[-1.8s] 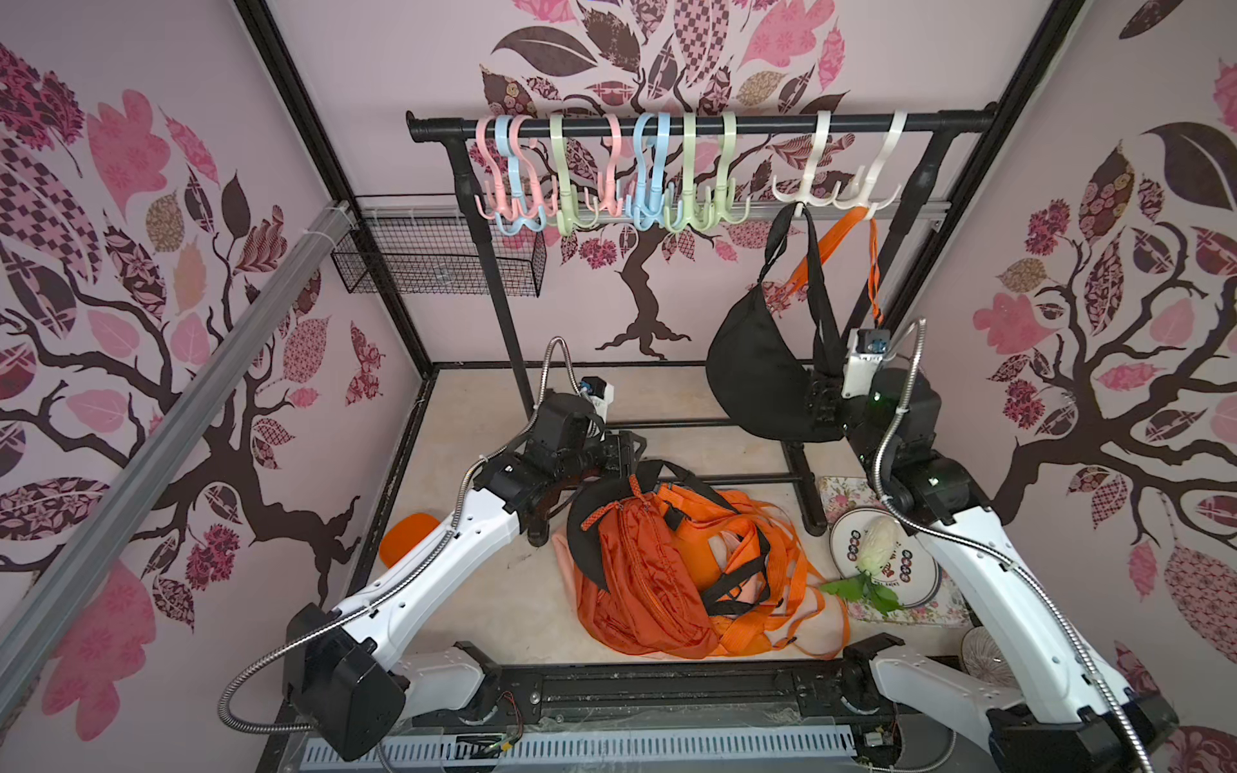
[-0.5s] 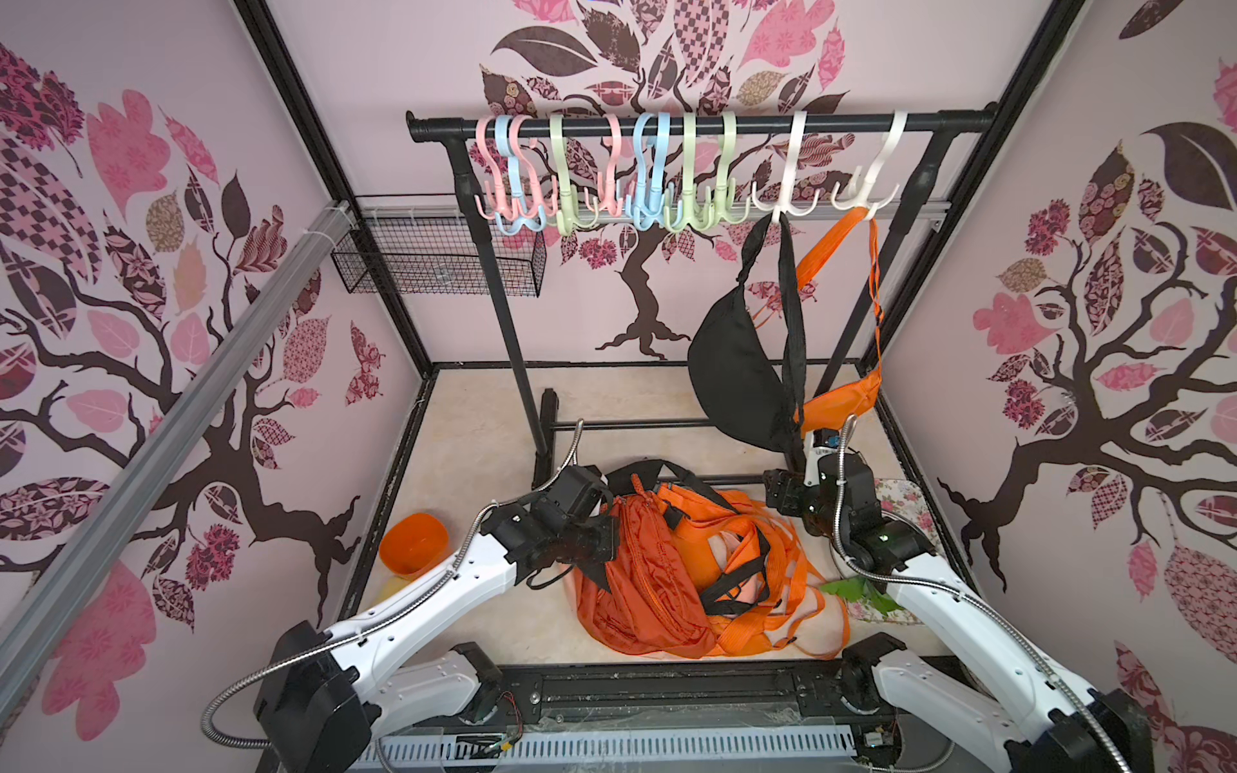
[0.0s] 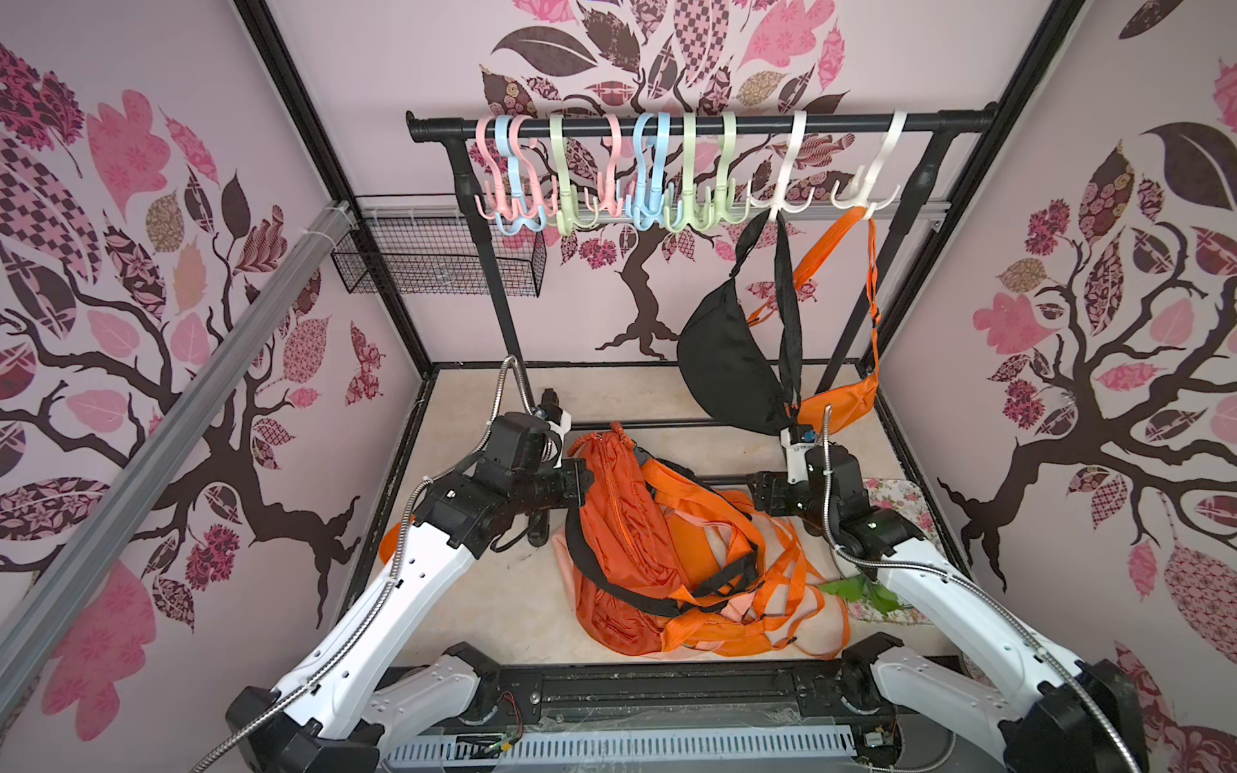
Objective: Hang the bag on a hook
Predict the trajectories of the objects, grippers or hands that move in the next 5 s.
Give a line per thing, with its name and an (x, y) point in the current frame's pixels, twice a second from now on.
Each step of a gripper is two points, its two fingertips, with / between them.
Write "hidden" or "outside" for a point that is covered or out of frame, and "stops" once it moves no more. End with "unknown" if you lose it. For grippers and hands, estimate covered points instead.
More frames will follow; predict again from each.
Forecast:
dark orange waist bag: (640, 518) (640, 530) (640, 530) (639, 515) (639, 484) (647, 432) (648, 402) (652, 391) (664, 387) (689, 390) (716, 393)
left gripper: (590, 475)/(588, 485) (586, 489)/(586, 499) (584, 493)/(584, 502) (583, 483)/(581, 493) (583, 466)/(579, 476) (588, 449)/(585, 459) (598, 439)/(595, 448) (613, 435)/(609, 444) (629, 435)/(625, 444) (651, 442)/(648, 452) (676, 450)/(672, 462)
right gripper: (748, 477)/(752, 506) (729, 506)/(736, 533) (742, 519)/(746, 538) (753, 482)/(755, 494) (768, 400)/(770, 411) (780, 262)/(782, 273) (774, 194)/(775, 207) (756, 192)/(757, 205) (738, 217)/(740, 231) (759, 228)/(759, 241) (788, 234)/(787, 248)

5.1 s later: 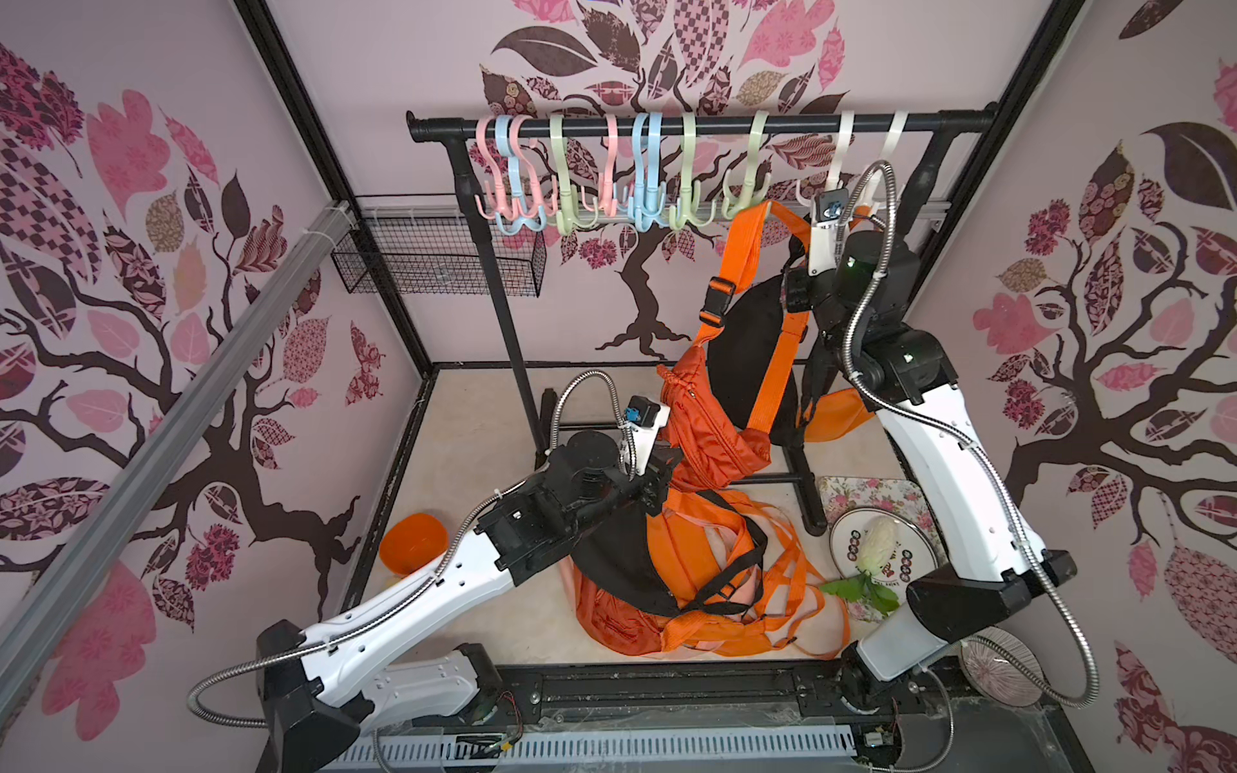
dark orange waist bag: (721, 394) (727, 383) (721, 354) stops
black crescent bag: (632, 543) (632, 543) (632, 543) (632, 543) (634, 538) (635, 520) (637, 500) (653, 489) (655, 485) (636, 503) (614, 517)
left gripper: (680, 452)/(677, 464) (679, 455)/(676, 471) (638, 476)/(632, 502) (601, 495)/(597, 523) (586, 508)/(585, 525) (585, 500)/(583, 510) (589, 478)/(585, 488) (603, 464)/(599, 474) (606, 461)/(602, 470) (589, 475)/(585, 484) (566, 490)/(564, 501)
right gripper: (794, 236)/(792, 249) (795, 266)/(791, 285) (772, 374)/(771, 401) (746, 461)/(750, 489) (740, 493)/(744, 521) (744, 497)/(747, 526) (749, 494)/(751, 523) (759, 482)/(761, 509) (753, 480)/(755, 509) (731, 502)/(735, 531) (722, 511)/(727, 539)

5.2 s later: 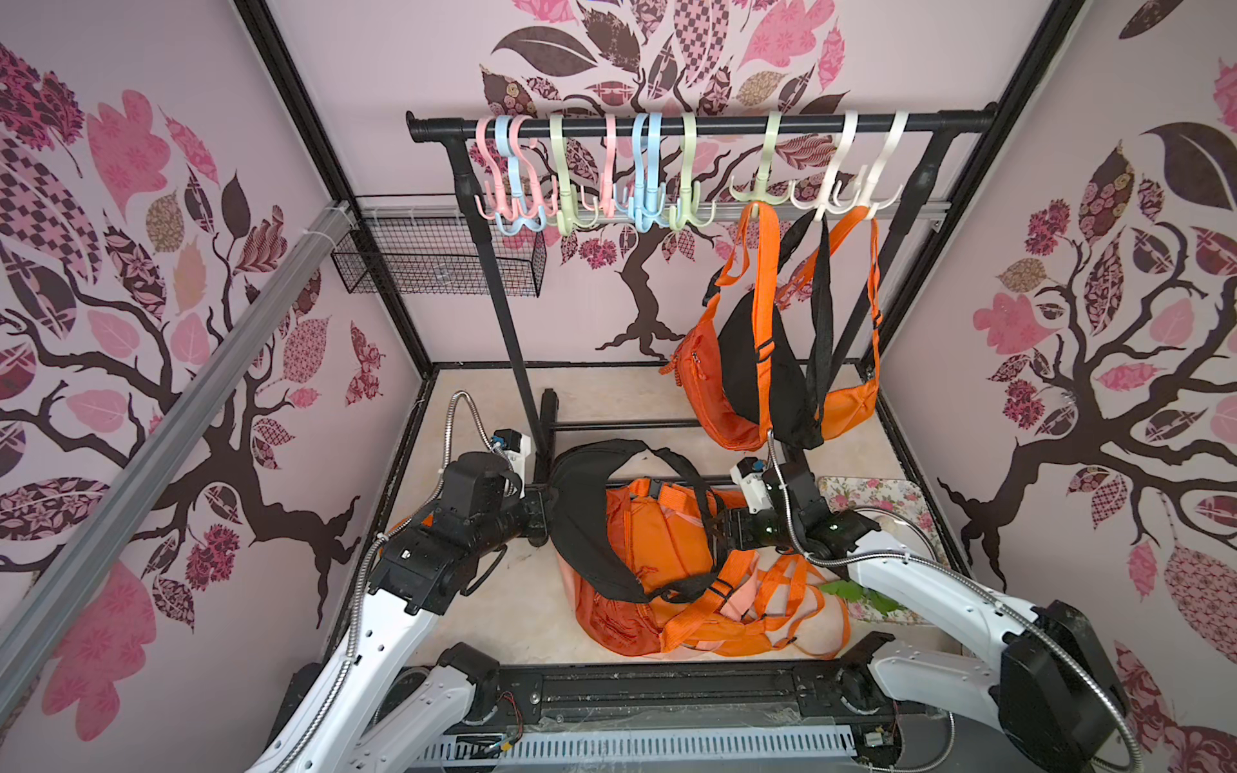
black crescent bag: (605, 522) (597, 519) (594, 518) (593, 518) (593, 518) (591, 518) (585, 507) (581, 498) (575, 504) (570, 510) (566, 510)
left gripper: (557, 497)/(555, 508) (547, 495)/(547, 507) (545, 496)/(545, 508) (545, 498)/(545, 510) (545, 500)/(545, 511) (544, 502)/(544, 513) (537, 498)/(537, 508) (532, 492)/(532, 502) (527, 498)/(527, 509) (520, 506)/(520, 518) (516, 508)/(516, 520)
right gripper: (719, 514)/(725, 541) (706, 529)/(714, 554) (697, 522)/(707, 546) (700, 524)/(707, 545) (696, 523)/(704, 544) (695, 524)/(702, 540) (698, 511)/(703, 522) (700, 503)/(703, 514) (697, 504)/(702, 518) stops

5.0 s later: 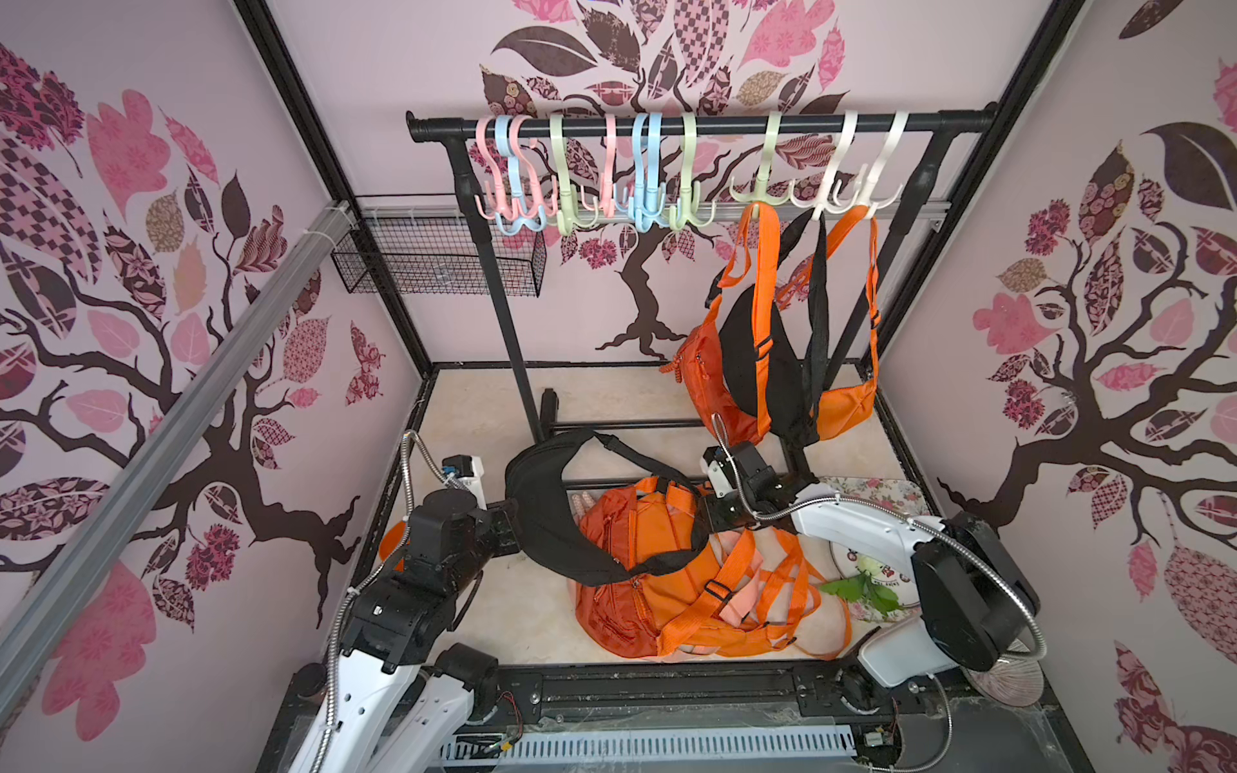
black crescent bag: (566, 510) (566, 510) (565, 494) (563, 466) (557, 410) (560, 361) (566, 350) (574, 348) (585, 357) (617, 390) (642, 344)
left gripper: (516, 508)/(516, 520) (516, 508)/(516, 520) (508, 499)/(511, 507) (497, 484)/(503, 490) (481, 461)/(488, 466) (483, 427)/(491, 433) (489, 410)/(497, 415) (500, 399)/(508, 405) (520, 398)/(526, 406) (563, 437)/(568, 447) (574, 460)/(577, 476)
right gripper: (698, 501)/(705, 528) (698, 501)/(702, 518) (712, 481)/(715, 495) (729, 435)/(731, 447) (741, 303)/(742, 315) (740, 199)/(740, 211) (735, 201)/(735, 213) (722, 205)/(722, 216) (705, 226)/(705, 240) (688, 291)/(689, 315) (719, 358)/(726, 386)

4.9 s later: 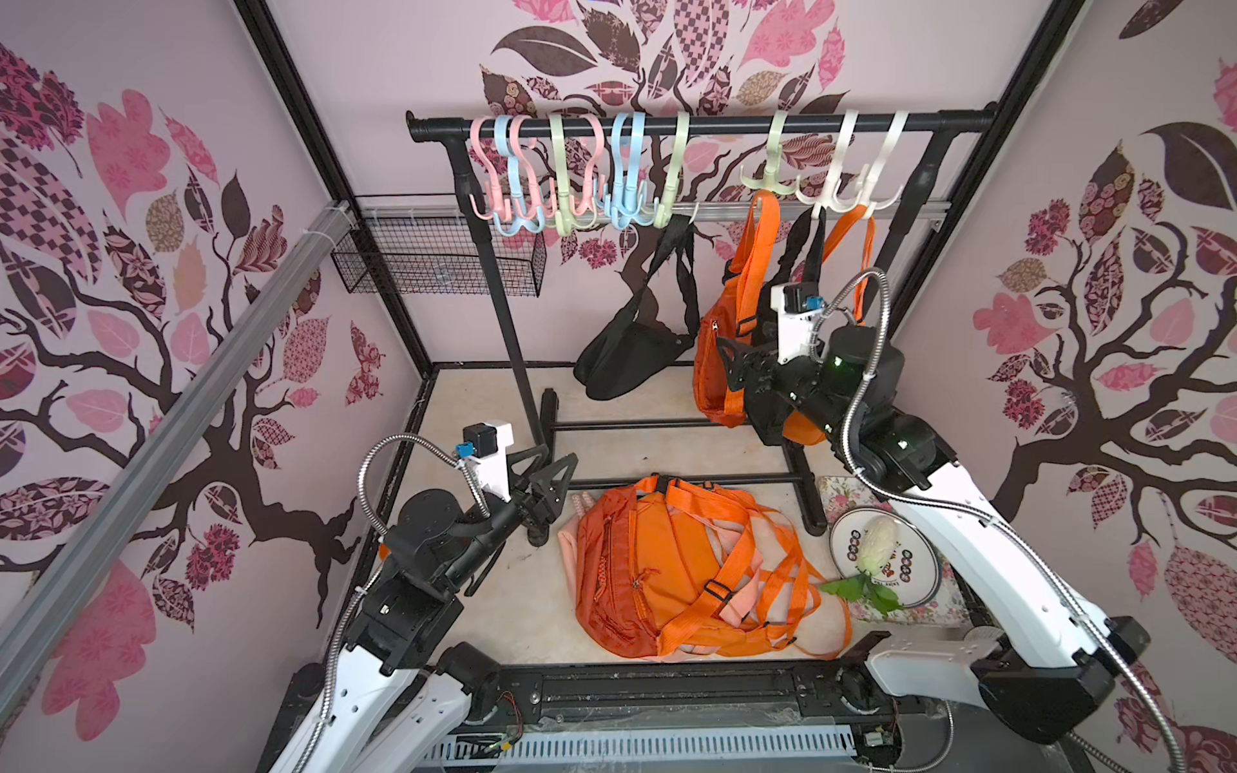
black crescent bag: (636, 340) (682, 371) (673, 358) stops
dark orange zippered waist bag: (632, 578) (632, 578) (632, 578) (632, 575) (627, 557) (626, 548) (625, 544) (619, 535) (607, 508) (583, 440) (582, 416)
left gripper: (572, 454)/(576, 468) (588, 501)/(586, 528) (591, 516)/(590, 537) (592, 523)/(592, 536) (595, 503)/(593, 513) (598, 494)/(595, 504) (594, 493)/(591, 502) (583, 491)/(582, 501) (555, 493)/(556, 501) (519, 465)/(526, 471) (526, 448)/(533, 454)
right gripper: (719, 340)/(727, 367) (719, 479)/(725, 508) (726, 488)/(729, 518) (732, 495)/(734, 526) (734, 510)/(738, 538) (711, 512)/(717, 540) (697, 501)/(703, 519) (700, 490)/(704, 502) (752, 465)/(752, 479) (742, 302)/(745, 314) (714, 262)/(716, 275)

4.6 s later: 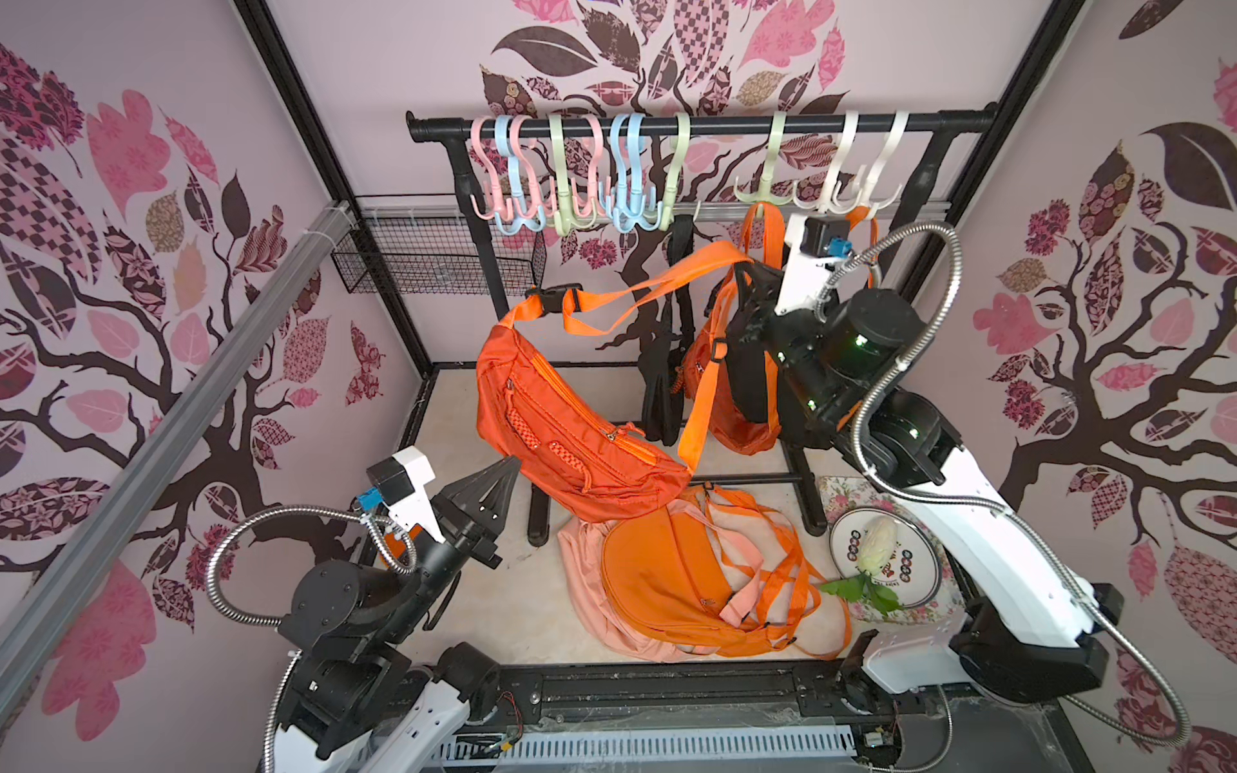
dark orange zippered waist bag: (578, 425) (583, 413) (588, 401) (595, 389) (611, 376) (628, 362) (646, 368) (649, 370) (635, 363) (644, 377) (635, 362)
left gripper: (512, 458)/(520, 464) (529, 445)/(536, 451) (546, 433)/(553, 439) (563, 422)/(569, 427) (571, 425)/(580, 431) (579, 428)/(592, 434) (591, 438)/(599, 447) (604, 465)/(602, 481) (615, 515)/(610, 543) (620, 539)/(620, 563) (614, 547)/(614, 561)
right gripper: (738, 265)/(742, 276) (707, 261)/(710, 274) (676, 258)/(678, 272) (648, 256)/(648, 272) (659, 269)/(661, 289) (669, 282)/(674, 306) (695, 336)/(699, 363) (722, 422)/(724, 451) (731, 490)/(732, 520) stops

